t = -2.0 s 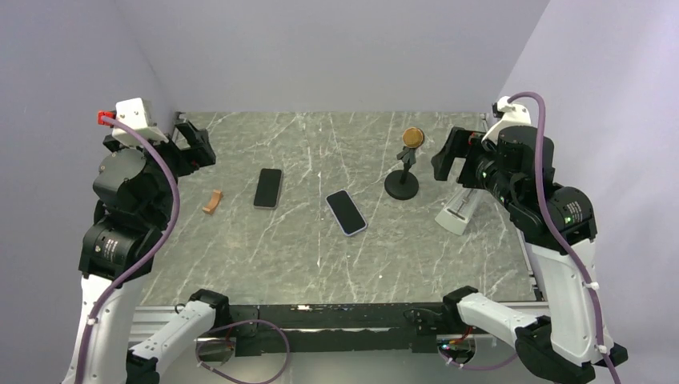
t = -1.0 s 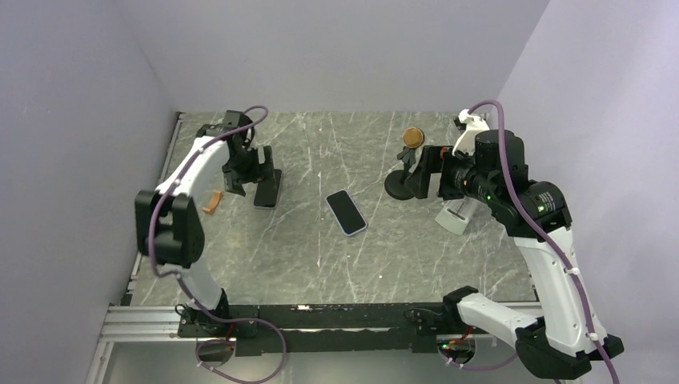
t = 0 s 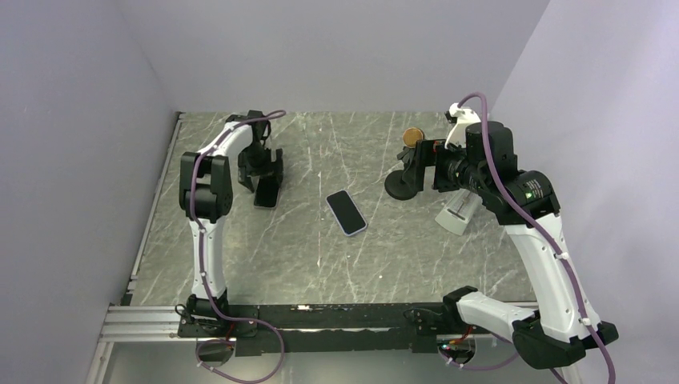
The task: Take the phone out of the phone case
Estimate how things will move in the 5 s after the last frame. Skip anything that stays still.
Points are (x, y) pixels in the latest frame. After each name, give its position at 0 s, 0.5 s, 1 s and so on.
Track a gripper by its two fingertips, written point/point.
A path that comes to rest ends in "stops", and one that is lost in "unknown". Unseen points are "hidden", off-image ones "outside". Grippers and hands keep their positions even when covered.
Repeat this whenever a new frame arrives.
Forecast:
purple phone with black screen: (268, 188) (271, 192) (287, 214) (306, 250) (306, 250) (305, 251) (303, 250) (295, 239) (291, 235) (297, 237) (321, 241)
clear phone case with white ring: (268, 188) (271, 192) (287, 214) (306, 250) (306, 250) (305, 251) (303, 250) (295, 239) (291, 235) (297, 237) (321, 241)
robot's left gripper: (254, 192)/(281, 188) (258, 195)/(281, 193) (267, 217)/(288, 208) (290, 207)/(291, 205) (258, 228)/(280, 210) (197, 238)/(224, 217) (192, 249)/(224, 231) (176, 239)/(213, 225) (172, 238)/(210, 225) (191, 236)/(226, 222) (224, 242)/(250, 224)
robot's right gripper: (405, 175)/(439, 172) (408, 179)/(442, 177) (393, 205)/(423, 204) (346, 234)/(374, 229) (337, 254)/(358, 231) (326, 260)/(324, 229) (316, 263)/(308, 234) (287, 253)/(284, 225) (278, 243)/(284, 222) (279, 242)/(291, 223) (306, 246)/(323, 232)

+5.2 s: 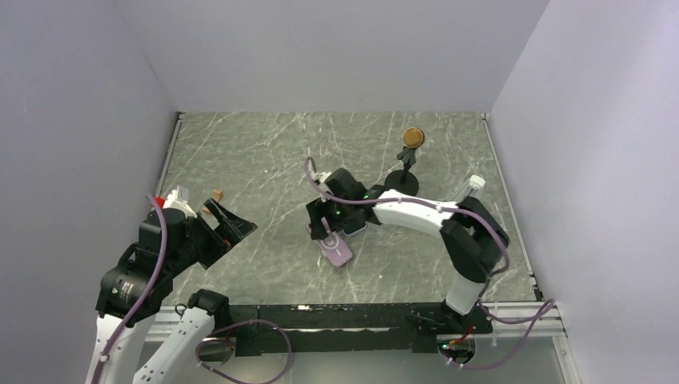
purple phone with black screen: (330, 243) (334, 203) (340, 175) (345, 171) (344, 170) (342, 169) (335, 173) (337, 177) (346, 171) (355, 163) (358, 163)
clear phone case with white ring: (330, 243) (334, 203) (340, 175) (345, 171) (344, 170) (342, 169) (335, 173) (337, 177) (346, 171) (355, 163) (358, 163)
robot's left gripper: (232, 244)/(255, 225) (282, 222)/(296, 207) (321, 204)/(325, 204) (338, 189)/(336, 197) (357, 183)/(346, 193) (347, 186)/(346, 187) (339, 193)/(339, 194) (339, 199)/(339, 200) (329, 198)/(334, 200) (333, 198)/(334, 197) (342, 194)/(342, 193)
robot's right gripper: (314, 236)/(331, 226) (326, 188)/(338, 185) (339, 159)/(338, 154) (345, 156)/(338, 147) (345, 156)/(337, 148) (344, 147)/(343, 146) (345, 153)/(347, 149) (326, 172)/(327, 171) (334, 157)/(335, 158) (343, 146)/(343, 148) (347, 145)/(347, 147)

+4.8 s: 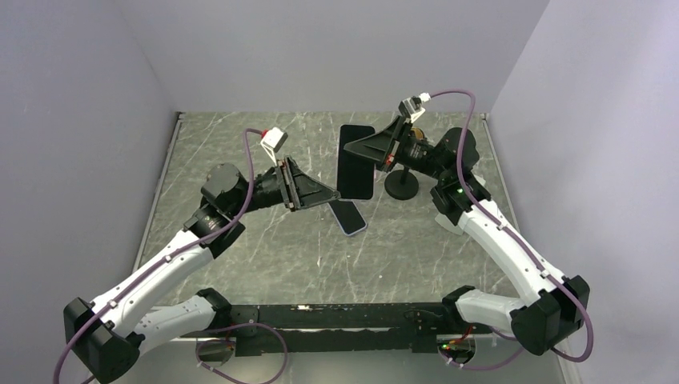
purple phone with black screen: (356, 162) (360, 163) (362, 172) (367, 174) (363, 172) (362, 170) (360, 166) (359, 163) stops
clear phone case with white ring: (356, 162) (360, 163) (362, 172) (367, 174) (363, 172) (362, 170) (360, 166) (359, 163) stops
robot's left gripper: (339, 194)/(339, 194) (344, 195)/(344, 195) (345, 202)/(345, 203) (350, 208)/(349, 209) (351, 193)/(352, 193) (325, 200)/(328, 210) (336, 190)/(337, 193) (341, 189)/(341, 192) stops

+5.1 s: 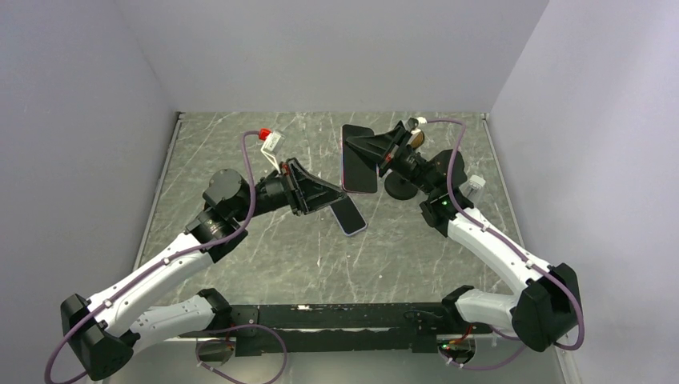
purple phone with black screen: (359, 159) (353, 157) (351, 155) (340, 165) (337, 169) (339, 170) (340, 171) (340, 172) (341, 173) (342, 174) (344, 178)
clear phone case with white ring: (359, 159) (353, 157) (351, 155) (340, 165) (337, 169) (339, 170) (340, 171) (340, 172) (341, 173) (342, 174) (344, 178)
robot's left gripper: (346, 191)/(346, 192) (340, 189)/(340, 189) (338, 189)/(339, 189) (339, 196)/(340, 194) (329, 192)/(330, 192) (304, 192)/(321, 192) (311, 220)/(315, 216) (334, 207)/(329, 196) (334, 211)/(329, 197) (332, 208)/(325, 195) (331, 206)/(323, 191)
robot's right gripper: (346, 139)/(345, 142) (342, 137)/(340, 140) (340, 136)/(338, 139) (325, 148)/(324, 150) (320, 148)/(320, 151) (322, 150)/(322, 153) (331, 154)/(332, 156) (329, 154)/(330, 157) (329, 156)/(330, 159) (332, 158)/(333, 160) (332, 162)/(333, 164)

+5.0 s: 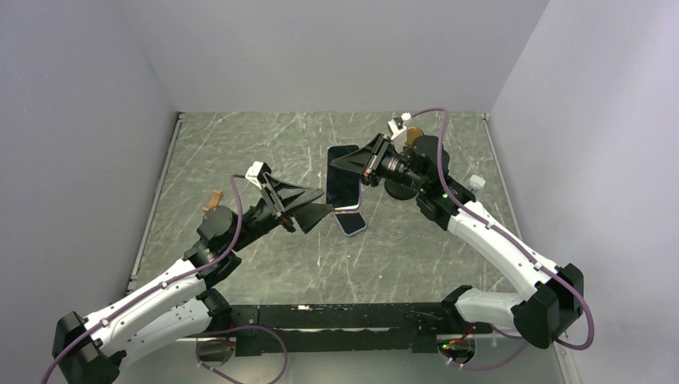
robot's left gripper: (331, 206)/(323, 191) (333, 207)/(322, 190) (332, 210)/(321, 194) (332, 211)/(322, 195) (330, 209)/(320, 194) (331, 208)/(322, 192) (325, 202)/(314, 188) (318, 195)/(315, 187) (319, 205)/(318, 193) stops

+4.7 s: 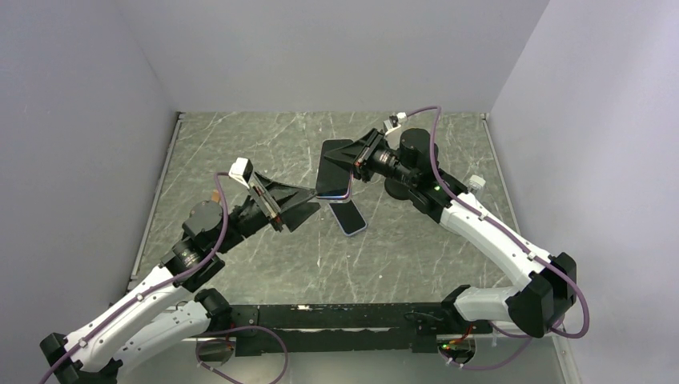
purple phone with black screen: (335, 170) (333, 171) (331, 170) (329, 170) (326, 173) (323, 172) (318, 165) (311, 156) (309, 154) (312, 149) (302, 154)
clear phone case with white ring: (335, 171) (333, 172) (331, 171) (329, 171) (326, 174) (323, 173) (318, 166) (311, 158) (309, 156) (313, 154) (329, 206)
robot's left gripper: (318, 204)/(316, 190) (317, 203)/(315, 190) (317, 202)/(312, 188) (317, 201)/(311, 186) (324, 197)/(322, 187) (325, 189)/(325, 189) (317, 182)/(317, 181) (311, 173)/(311, 172) (311, 171)/(311, 171) (312, 167)/(312, 167) (303, 172)/(304, 171)
robot's right gripper: (326, 154)/(327, 157) (324, 155)/(325, 158) (323, 156)/(324, 159) (320, 154)/(321, 157) (313, 162)/(314, 165) (311, 158)/(312, 161) (320, 175)/(319, 182) (325, 191)/(322, 190) (319, 185)/(319, 185) (315, 178)/(316, 178) (332, 216)/(334, 216)

